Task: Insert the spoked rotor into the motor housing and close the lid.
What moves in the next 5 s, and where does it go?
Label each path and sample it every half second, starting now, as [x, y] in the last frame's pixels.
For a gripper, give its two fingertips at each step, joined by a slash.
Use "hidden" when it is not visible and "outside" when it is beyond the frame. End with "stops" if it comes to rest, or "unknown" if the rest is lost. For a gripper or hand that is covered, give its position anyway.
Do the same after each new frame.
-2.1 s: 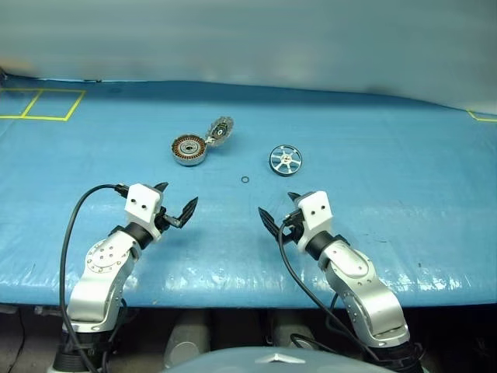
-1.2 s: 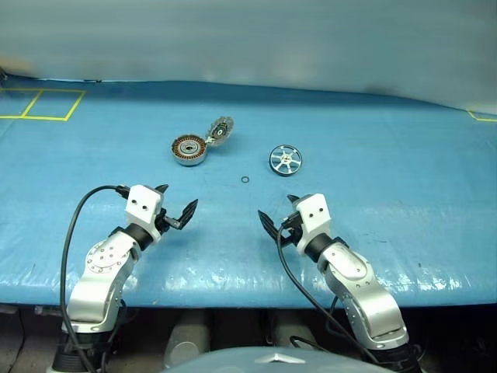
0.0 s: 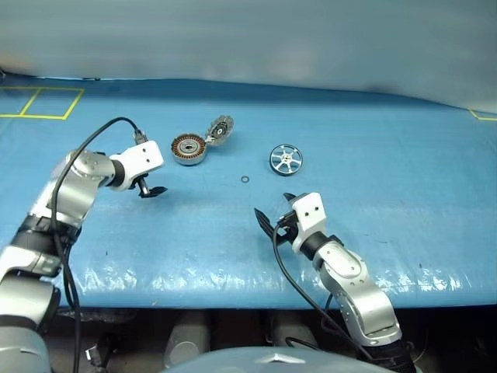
motor housing with copper coils: [189, 149] [188, 148] [188, 148] [189, 148] [190, 148] [190, 148] [189, 150] [187, 153] [193, 159] [202, 166] [203, 170]
round lid with circuit board: [221, 131] [220, 129] [220, 129] [221, 129] [221, 129] [221, 128] [216, 126] [215, 129] [222, 137] [232, 143] [235, 145]
left gripper: [149, 168]/[168, 189] [161, 153]/[174, 177] [170, 146]/[178, 172] [178, 142]/[184, 167] [182, 143]/[187, 168] [186, 144]/[190, 169] [188, 150]/[190, 162] [186, 154]/[188, 166] [190, 160]/[193, 173] [199, 166]/[202, 179] [203, 160]/[206, 179]
right gripper: [254, 207]/[283, 194] [256, 210]/[285, 196] [254, 217]/[283, 202] [252, 225]/[280, 208] [253, 226]/[282, 210] [254, 227]/[285, 212] [255, 226]/[285, 212] [251, 224]/[282, 209] [247, 222]/[277, 206] [242, 220]/[271, 204] [238, 221]/[267, 205]

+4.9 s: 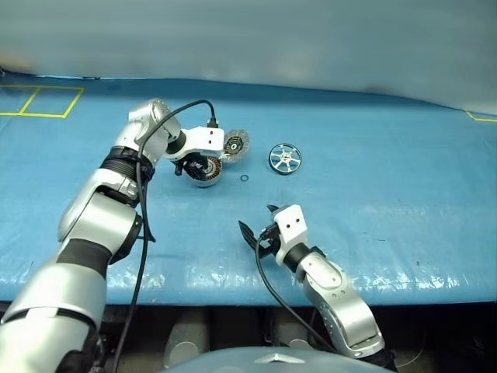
motor housing with copper coils: [203, 170] [203, 170] [203, 170] [203, 170] [203, 170] [203, 173] [199, 183] [199, 199] [217, 204] [224, 207] [232, 212]
round lid with circuit board: [235, 145] [235, 145] [236, 145] [236, 145] [236, 145] [232, 144] [227, 152] [221, 162] [231, 164] [237, 166] [244, 171]
left gripper: [204, 160]/[207, 178] [199, 159]/[201, 183] [205, 161]/[206, 186] [204, 163]/[202, 189] [204, 166]/[199, 193] [203, 173]/[200, 186] [198, 183]/[196, 197] [197, 200]/[199, 214] [221, 204]/[226, 218] [231, 206]/[238, 220] [243, 209]/[248, 228]
right gripper: [238, 221]/[267, 205] [238, 220]/[266, 205] [238, 222]/[266, 207] [238, 224]/[266, 208] [237, 225]/[265, 209] [236, 223]/[265, 207] [235, 221]/[263, 207] [233, 220]/[261, 207] [233, 221]/[261, 207] [252, 234]/[280, 218] [253, 233]/[281, 219]

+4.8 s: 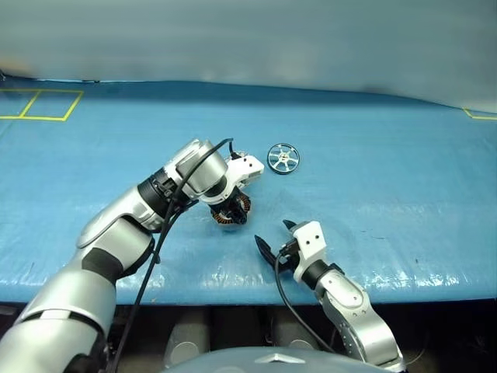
motor housing with copper coils: [231, 211] [234, 214] [231, 215] [235, 214] [233, 214] [229, 215] [222, 217] [214, 219] [213, 219] stops
round lid with circuit board: [241, 169] [248, 174] [246, 174] [248, 175] [246, 175] [243, 176] [237, 178] [231, 180] [230, 180] stops
spoked rotor: [283, 159] [282, 159] [280, 158] [284, 159] [282, 159] [280, 158] [278, 158] [276, 158] stops
left gripper: [238, 210]/[245, 224] [250, 208]/[252, 233] [259, 180]/[276, 207] [223, 167]/[248, 190] [210, 195]/[237, 219] [205, 207]/[233, 231] [206, 206]/[234, 230] [207, 204]/[235, 229] [207, 205]/[236, 228] stops
right gripper: [255, 235]/[283, 221] [252, 231]/[280, 215] [254, 232]/[282, 218] [266, 218]/[294, 203] [265, 205]/[292, 196] [259, 200]/[283, 191] [248, 200]/[271, 190] [237, 200]/[259, 189] [239, 198]/[259, 188] [233, 199]/[251, 189] [231, 198]/[245, 190]

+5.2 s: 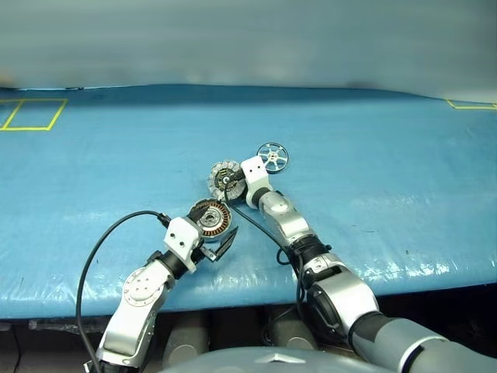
small black ring: hidden hidden hidden hidden [236, 219] [214, 217] [212, 219] [211, 219] [209, 216] [212, 218] [213, 220]
left gripper: [210, 206]/[238, 226] [213, 204]/[241, 225] [214, 204]/[242, 225] [207, 203]/[235, 224] [200, 207]/[230, 228] [194, 223]/[223, 242] [192, 220]/[221, 241] [191, 221]/[220, 241] [190, 220]/[220, 240] [189, 223]/[219, 243] [189, 227]/[219, 246]
right gripper: [232, 197]/[245, 190] [247, 194]/[254, 187] [262, 207]/[269, 202] [260, 226]/[267, 220] [233, 223]/[238, 214] [213, 218]/[217, 213] [211, 221]/[215, 216] [210, 221]/[215, 216] [206, 217]/[212, 213] [210, 219]/[215, 214] [211, 222]/[215, 216]

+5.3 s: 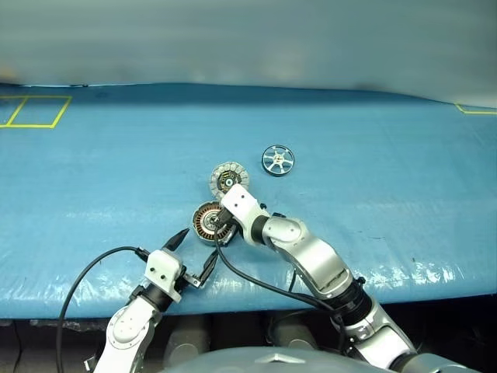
right gripper: [212, 225]/[216, 218] [212, 224]/[215, 217] [212, 224]/[215, 217] [211, 225]/[214, 218] [210, 225]/[214, 218] [209, 225]/[213, 217] [209, 225]/[213, 217] [209, 225]/[213, 217] [209, 225]/[213, 217] [220, 219]/[216, 207] [259, 187]/[261, 172]

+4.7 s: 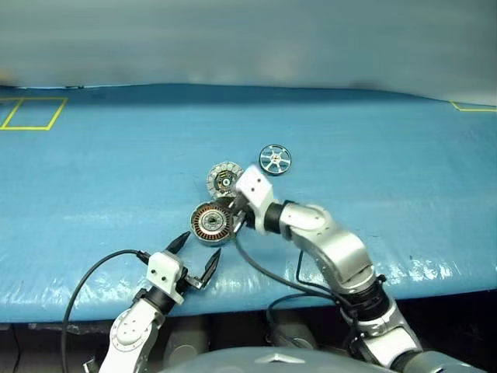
spoked rotor: [275, 160] [273, 160] [275, 160] [273, 160] [273, 160] [273, 160] [277, 162] [282, 165] [220, 211] [217, 215] [220, 219]
right gripper: [227, 215]/[217, 200] [280, 169]/[290, 154] [264, 168]/[280, 158] [267, 169]/[282, 159] [267, 170]/[278, 162] [271, 171]/[276, 162] [275, 171]/[280, 163] [281, 174]/[285, 165] [221, 221]/[227, 215] [217, 224]/[222, 217] [220, 227]/[224, 220]

